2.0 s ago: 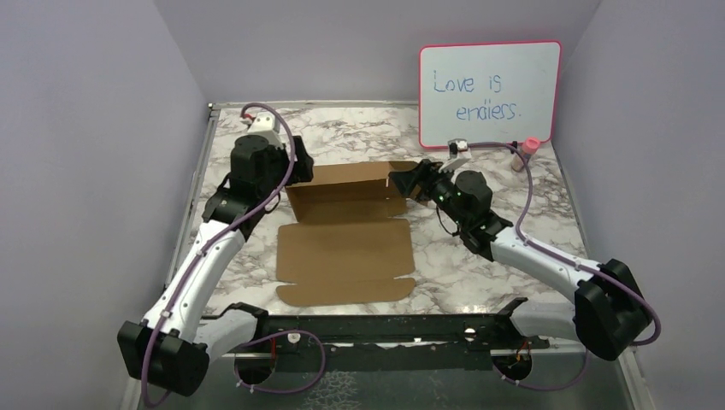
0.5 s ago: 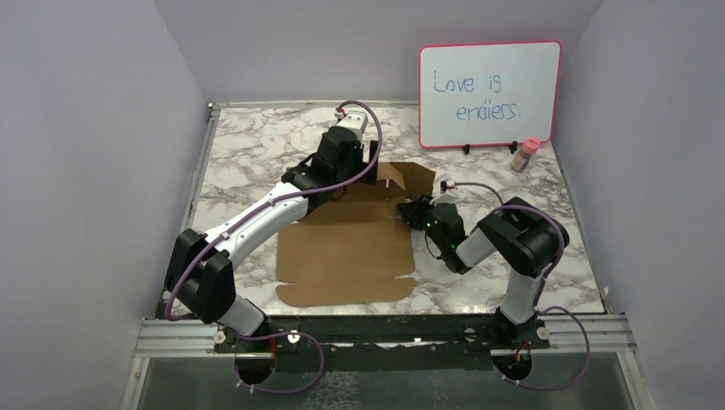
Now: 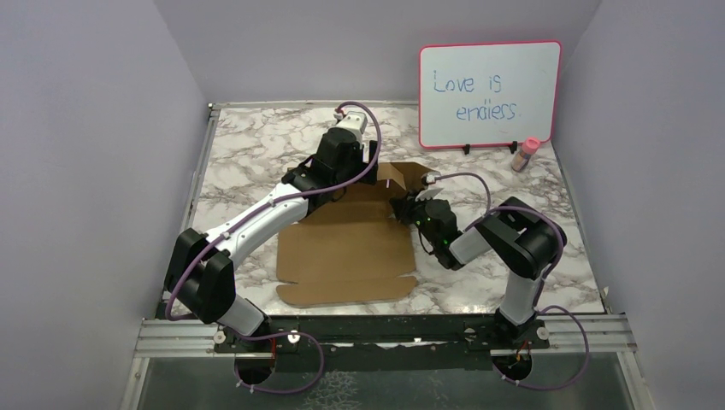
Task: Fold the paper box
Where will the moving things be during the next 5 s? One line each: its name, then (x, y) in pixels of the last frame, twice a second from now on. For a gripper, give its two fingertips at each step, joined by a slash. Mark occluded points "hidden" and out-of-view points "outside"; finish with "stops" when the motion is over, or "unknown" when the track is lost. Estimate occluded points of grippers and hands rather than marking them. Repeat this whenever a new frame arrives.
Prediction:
robot's left gripper: (348, 161)/(377, 167) (350, 164)/(378, 169) (351, 167)/(379, 172) (342, 162)/(372, 167) (334, 157)/(366, 162) (351, 180)/(382, 188) (356, 212)/(386, 222) (357, 229)/(386, 238) (356, 228)/(385, 237) (362, 218)/(390, 227) (364, 215)/(391, 225)
robot's right gripper: (390, 199)/(394, 198) (377, 201)/(381, 199) (375, 203)/(382, 200) (382, 205)/(394, 199) (394, 201)/(419, 188) (403, 169)/(430, 148) (401, 171)/(415, 146) (396, 171)/(402, 152) (395, 174)/(398, 164) (399, 181)/(401, 176) (399, 182)/(401, 178)

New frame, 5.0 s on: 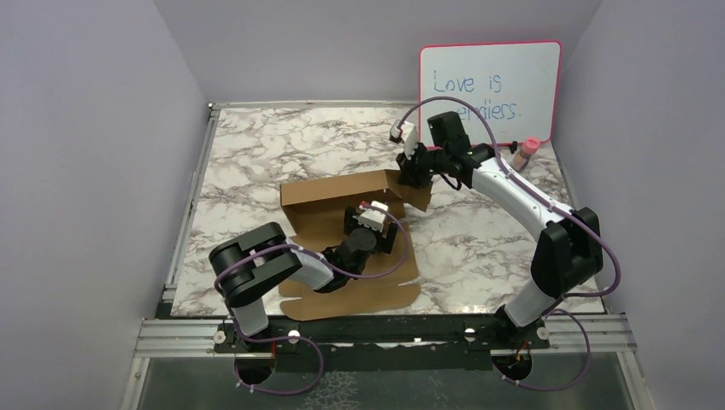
robot's left gripper: (364, 215)/(391, 225) (374, 210)/(402, 220) (374, 209)/(399, 217) (362, 212)/(384, 215) (357, 213)/(380, 215) (355, 215)/(378, 218) (358, 214)/(385, 222) (359, 211)/(387, 221) (363, 218)/(391, 233) (369, 210)/(397, 224) (364, 215)/(384, 222)
robot's right gripper: (399, 182)/(401, 178) (399, 183)/(402, 179) (399, 183)/(402, 179) (399, 184)/(403, 179) (398, 178)/(410, 163) (426, 152)/(444, 142) (410, 172)/(423, 160) (402, 191)/(411, 181) stops

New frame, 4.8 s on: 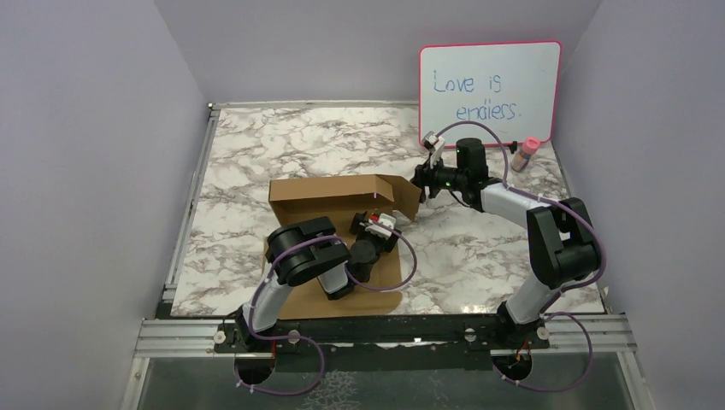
brown cardboard box: (336, 242) (336, 240) (335, 241) (332, 241) (329, 241) (322, 245) (320, 246) (317, 247) (310, 246) stops
robot's left gripper: (367, 212)/(391, 222) (362, 217)/(379, 221) (360, 216)/(373, 218) (360, 217)/(373, 220) (358, 218)/(377, 223) (355, 226)/(378, 234) (361, 223)/(377, 228) (360, 219)/(370, 221) (355, 218)/(366, 220) (347, 218)/(365, 221) (339, 233)/(361, 237)
robot's right gripper: (400, 192)/(409, 182) (399, 193)/(407, 183) (392, 202)/(398, 191) (386, 202)/(391, 191) (385, 198)/(391, 188) (384, 199)/(390, 189) (385, 207)/(392, 198) (382, 215)/(388, 208) (384, 212)/(393, 206) (402, 216)/(414, 210) (408, 224)/(421, 214)

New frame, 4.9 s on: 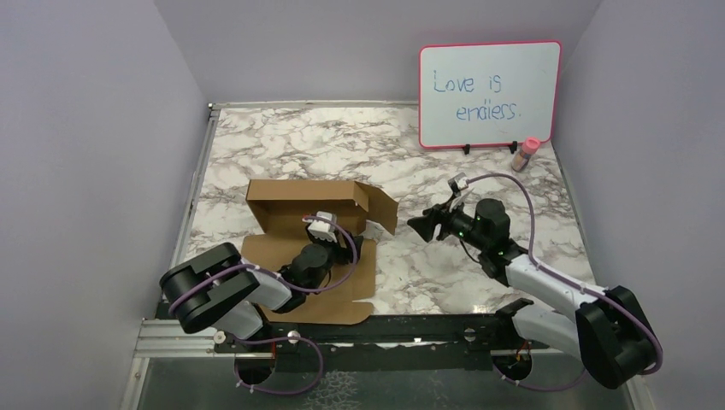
brown cardboard box: (310, 246) (314, 245) (333, 241) (337, 239) (339, 238) (341, 238) (342, 236) (344, 237) (346, 243) stops
robot's left gripper: (339, 231)/(362, 235) (340, 241)/(358, 243) (355, 233)/(367, 234) (357, 229)/(369, 230) (357, 227)/(369, 228) (359, 226)/(371, 227) (363, 223)/(374, 223) (365, 221)/(377, 221) (359, 227)/(376, 228) (364, 225)/(382, 230) (364, 187)/(388, 197)
robot's right gripper: (408, 220)/(422, 211) (394, 227)/(404, 215) (396, 209)/(402, 203) (407, 202)/(427, 191) (402, 186)/(419, 175) (399, 185)/(400, 184) (394, 196)/(395, 195) (393, 206)/(394, 205) stops

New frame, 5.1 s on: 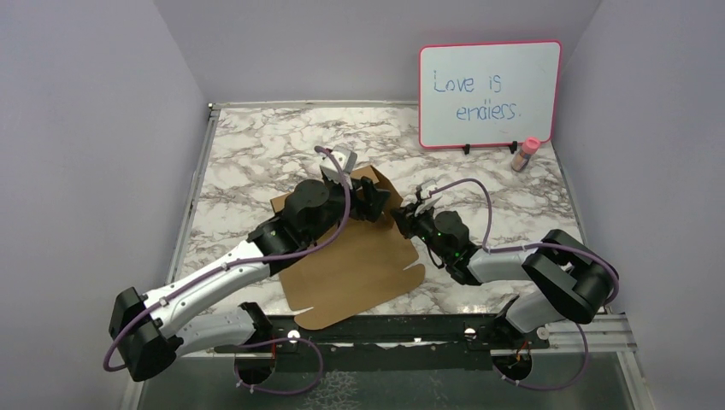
robot's left gripper: (362, 181)/(388, 191) (335, 167)/(363, 172) (339, 167)/(364, 173) stops
robot's right gripper: (391, 209)/(394, 208) (393, 214)/(396, 212) (394, 215)/(401, 211) (428, 165)/(442, 161) (418, 154)/(431, 145) (401, 175)/(407, 164) (394, 184)/(399, 174) (409, 178)/(422, 168) (417, 189)/(433, 179) (408, 191)/(413, 186) (401, 190)/(401, 190)

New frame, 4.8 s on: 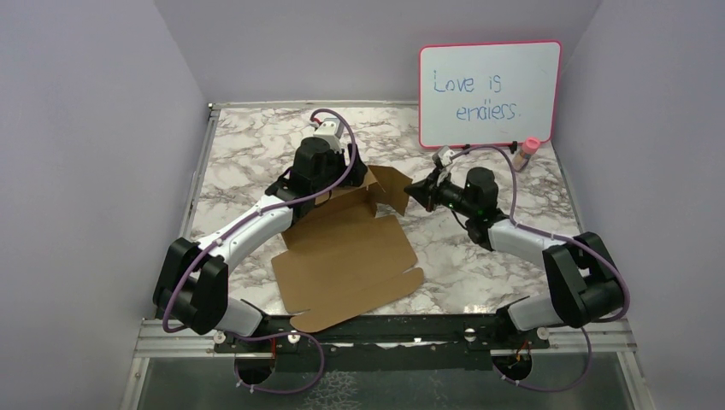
brown cardboard box: (343, 245) (344, 248) (347, 254) (347, 257) (347, 259) (347, 259) (347, 259) (345, 260) (344, 261) (348, 262) (358, 253)
robot's left gripper: (343, 166)/(366, 168) (341, 166)/(364, 167) (339, 168)/(362, 168) (341, 170)/(363, 172) (343, 174)/(365, 177) (344, 174)/(366, 178) (344, 174)/(366, 178) (344, 174)/(366, 178) (346, 174)/(368, 178) (353, 177)/(373, 180) (355, 174)/(377, 176)
robot's right gripper: (405, 188)/(405, 188) (400, 192)/(401, 191) (399, 189)/(399, 189) (386, 206)/(388, 205) (392, 222)/(398, 218) (400, 199)/(416, 190) (400, 195)/(414, 185) (385, 210)/(394, 196) (374, 218)/(381, 202) (367, 213)/(373, 199) (369, 195)/(378, 185)

